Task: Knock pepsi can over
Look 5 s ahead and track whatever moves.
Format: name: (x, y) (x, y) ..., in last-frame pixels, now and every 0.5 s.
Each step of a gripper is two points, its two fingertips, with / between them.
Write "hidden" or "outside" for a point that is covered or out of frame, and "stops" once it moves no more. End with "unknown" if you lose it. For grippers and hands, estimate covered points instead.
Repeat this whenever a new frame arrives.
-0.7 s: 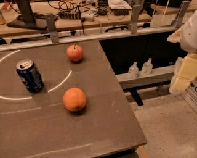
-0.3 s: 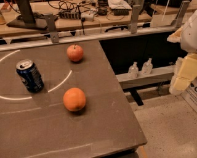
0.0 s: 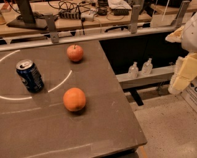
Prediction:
robot gripper with yellow padded fingers: (172, 91)/(166, 39) (160, 89)/(152, 36) (144, 88)/(133, 36) (131, 88)/(119, 37) (118, 89)/(112, 38) (92, 87)/(94, 42) (74, 85)/(77, 43) (59, 84)/(61, 42) (44, 84)/(46, 40) (32, 84)/(36, 43) (29, 83)/(35, 46)

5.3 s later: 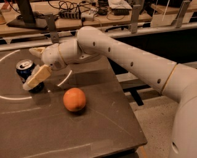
blue Pepsi can: (30, 76) (29, 75) (25, 71) (20, 61) (14, 59) (24, 62) (34, 66) (42, 68) (46, 68) (49, 71) (51, 78)
robot gripper with yellow padded fingers: (25, 88)/(30, 50) (19, 90)/(21, 56) (11, 85)/(12, 58) (7, 75)/(9, 49) (4, 79)/(3, 56) (19, 81)/(16, 59) (33, 83)/(28, 63) (45, 84)/(38, 66) (49, 84)/(43, 66) (52, 85)/(43, 63) (57, 87)/(40, 52)

